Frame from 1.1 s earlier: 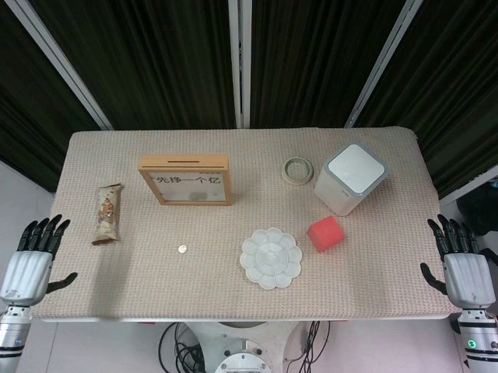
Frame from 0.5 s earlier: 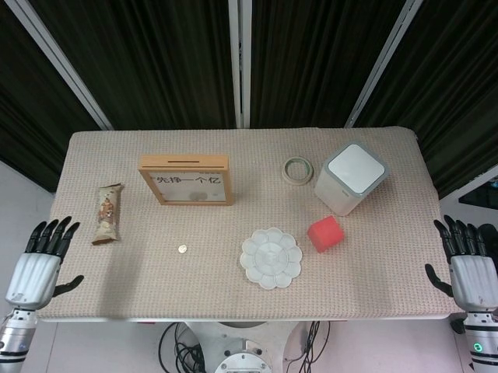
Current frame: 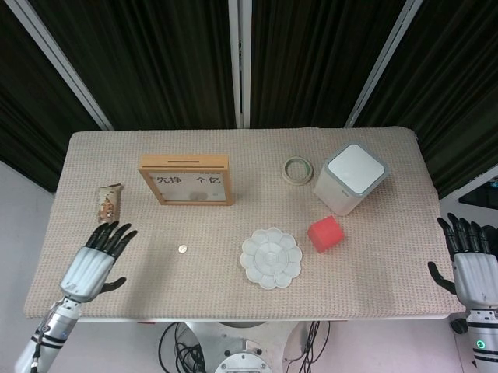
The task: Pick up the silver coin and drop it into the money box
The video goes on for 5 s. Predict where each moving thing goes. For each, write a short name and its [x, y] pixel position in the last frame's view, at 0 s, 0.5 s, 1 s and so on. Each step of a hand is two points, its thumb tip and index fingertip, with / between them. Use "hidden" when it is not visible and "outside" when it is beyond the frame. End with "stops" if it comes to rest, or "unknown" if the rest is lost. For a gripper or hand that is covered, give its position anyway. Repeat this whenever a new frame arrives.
left robot hand: [125, 279]/[137, 232] [155, 270]/[169, 230] [164, 267]/[174, 236] [170, 262]/[177, 243] [176, 260]/[182, 246] [177, 259]/[182, 247] [179, 257]/[182, 247] [182, 254]/[183, 247] [183, 252]/[183, 246] stops
right robot hand: [430, 263]/[439, 218] [439, 265]/[451, 220] [441, 265]/[453, 221] [442, 264]/[453, 220] [442, 263]/[453, 219] [443, 262]/[453, 218] [443, 263]/[454, 220] [445, 264]/[456, 221] stops

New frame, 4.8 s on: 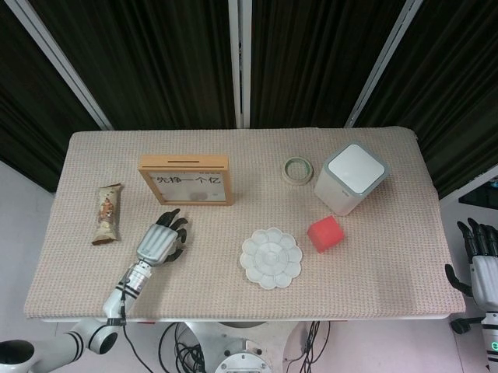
silver coin: [183, 246] [183, 245] [181, 245] [174, 250] [145, 246] [159, 180] [181, 160] stops
left robot hand: [182, 249]/[183, 242] [182, 247]/[182, 242] [180, 246]/[180, 242] [173, 253]/[173, 248] [144, 249]/[143, 245] [159, 183]/[157, 178] [181, 162]/[181, 158] [182, 158]/[181, 155] [186, 160]/[185, 156] stops
right robot hand: [447, 265]/[458, 222] [447, 265]/[458, 222] [446, 265]/[457, 222] [447, 265]/[458, 222] [437, 265]/[445, 221] [443, 265]/[454, 221] [447, 265]/[459, 221] [447, 264]/[460, 221] [451, 263]/[463, 220] [453, 262]/[466, 219] [453, 262]/[467, 219]

